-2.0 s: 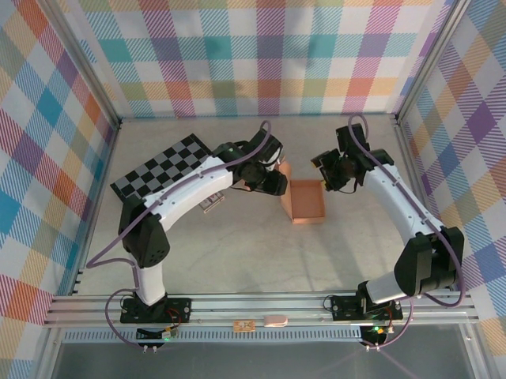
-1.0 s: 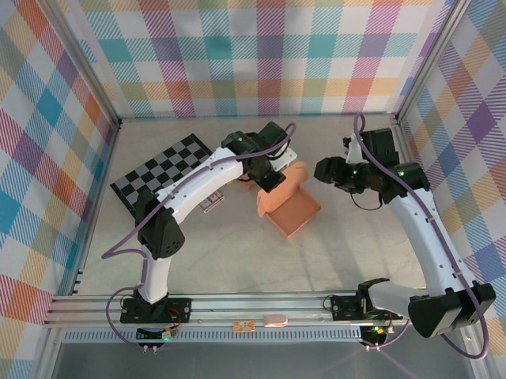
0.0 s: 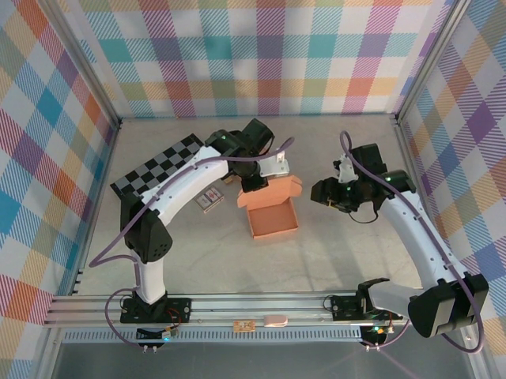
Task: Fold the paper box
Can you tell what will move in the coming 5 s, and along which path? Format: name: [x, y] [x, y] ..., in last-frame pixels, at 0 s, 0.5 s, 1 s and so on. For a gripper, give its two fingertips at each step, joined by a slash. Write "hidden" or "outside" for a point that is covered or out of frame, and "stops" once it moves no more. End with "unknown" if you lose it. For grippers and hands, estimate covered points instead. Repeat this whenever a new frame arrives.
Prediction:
salmon paper box: [270, 206] [270, 205] [270, 203] [270, 203] [269, 202] [269, 199] [270, 192] [271, 187] [273, 190] [276, 194] [278, 197]
robot's left gripper: [262, 182]/[262, 185] [264, 170]/[270, 185] [228, 171]/[243, 180] [227, 200]/[242, 202] [236, 197]/[244, 199] [244, 192]/[244, 192] [246, 184]/[246, 184] [252, 174]/[252, 174] [254, 177]/[254, 177] [257, 187]/[257, 187] [258, 190]/[258, 190]
robot's right gripper: [312, 197]/[325, 202] [312, 196]/[325, 200] [302, 188]/[315, 188] [293, 185]/[304, 182] [287, 184]/[295, 182] [290, 184]/[290, 184] [291, 181]/[292, 181] [292, 179]/[293, 179] [294, 183]/[294, 183] [297, 191]/[297, 191] [299, 196]/[300, 196]

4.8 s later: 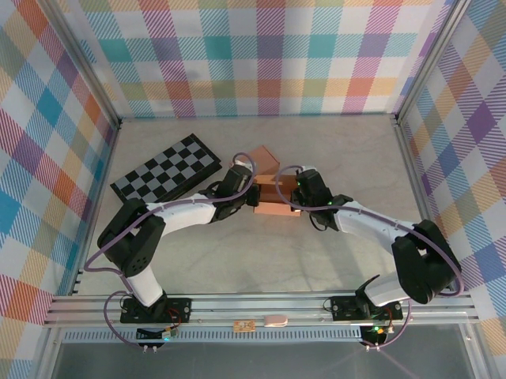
salmon paper box: [277, 196] [279, 198] [281, 200] [281, 201] [281, 201] [282, 203] [283, 203] [282, 204] [284, 209] stops
robot's left gripper: [257, 189]/[257, 189] [261, 192]/[261, 193] [261, 193]/[262, 193] [261, 193]/[261, 193] [262, 194]/[262, 194] [261, 194]/[262, 194] [251, 195]/[264, 197] [239, 201]/[253, 202] [234, 205]/[248, 205] [243, 202]/[257, 200] [246, 211]/[262, 207]
robot's right gripper: [297, 194]/[298, 194] [296, 194]/[307, 195] [307, 188]/[315, 199] [289, 175]/[291, 188] [288, 182]/[288, 189] [288, 187]/[288, 188] [288, 193]/[288, 193] [288, 195]/[288, 196] [292, 210]/[295, 217] [301, 195]/[313, 211] [304, 197]/[318, 203]

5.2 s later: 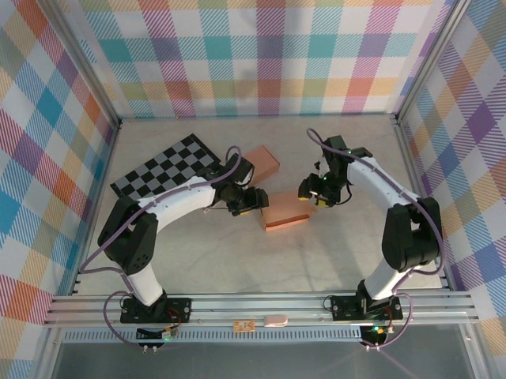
robot's left gripper: [249, 210]/[264, 206] [253, 216]/[265, 211] [255, 217]/[264, 214] [258, 216]/[263, 215] [260, 216]/[261, 216] [259, 215]/[259, 215] [257, 216]/[257, 216] [256, 216]/[256, 216] [249, 203]/[257, 200] [244, 175]/[254, 173] [247, 204]/[256, 220]
robot's right gripper: [302, 199]/[315, 203] [301, 204]/[313, 208] [302, 210]/[312, 213] [300, 210]/[307, 212] [301, 210]/[304, 211] [299, 201]/[312, 207] [294, 202]/[306, 210] [288, 202]/[297, 210] [283, 200]/[289, 208] [289, 197]/[293, 207] [296, 203]/[300, 214]

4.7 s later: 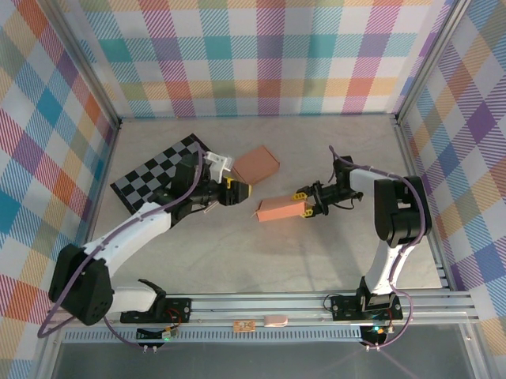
salmon paper box: [281, 208] [285, 212] [287, 213] [289, 213] [290, 213] [290, 213] [289, 213] [285, 215] [281, 214] stops
robot's left gripper: [240, 185]/[251, 189] [246, 215]/[254, 233] [253, 214]/[262, 232] [270, 209]/[278, 226] [279, 210]/[285, 225] [278, 210]/[284, 224] [276, 211]/[282, 224] [268, 215]/[274, 227] [262, 213]/[268, 225] [262, 211]/[269, 225] [265, 209]/[271, 222]
robot's right gripper: [293, 201]/[297, 211] [297, 206]/[301, 217] [298, 209]/[302, 220] [299, 210]/[303, 221] [299, 208]/[303, 221] [299, 205]/[305, 222] [314, 189]/[324, 209] [317, 194]/[329, 196] [305, 203]/[317, 196] [299, 205]/[309, 195] [300, 199]/[306, 193]

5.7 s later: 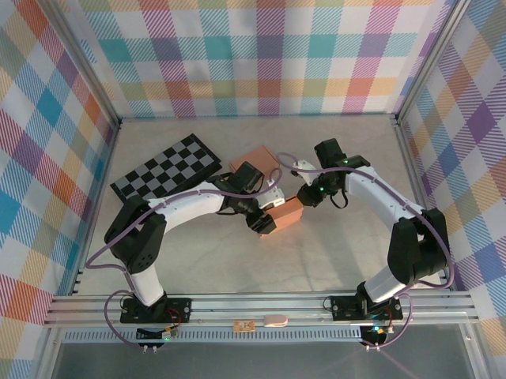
salmon paper box: [280, 216] [280, 216] [281, 214] [281, 216] [280, 216] [278, 216] [275, 216] [272, 216] [270, 216] stops
robot's left gripper: [268, 213]/[274, 228] [269, 213]/[274, 224] [269, 211]/[274, 222] [266, 210]/[272, 224] [265, 210]/[271, 225] [265, 209]/[271, 224] [264, 208]/[271, 222] [264, 206]/[272, 218] [265, 207]/[272, 219] [262, 205]/[272, 219] [239, 198]/[251, 205]
robot's right gripper: [300, 200]/[302, 197] [301, 198]/[301, 198] [301, 196]/[301, 196] [302, 202]/[303, 201] [302, 203]/[302, 203] [301, 203]/[301, 203] [300, 206]/[300, 205] [297, 205]/[297, 205] [293, 204]/[294, 204] [289, 202]/[289, 202] [290, 202]/[290, 202]

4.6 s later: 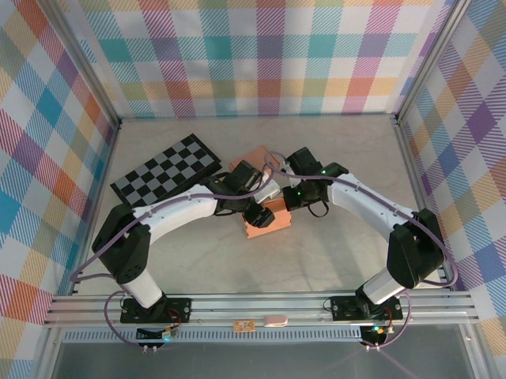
robot's left gripper: [260, 205]/[271, 219] [233, 202]/[245, 207] [232, 214]/[243, 216] [237, 214]/[245, 216] [242, 218]/[246, 219] [244, 220]/[245, 220] [246, 221]/[246, 221] [248, 221]/[248, 221] [248, 218]/[248, 218] [248, 222]/[248, 222] [247, 225]/[247, 225]

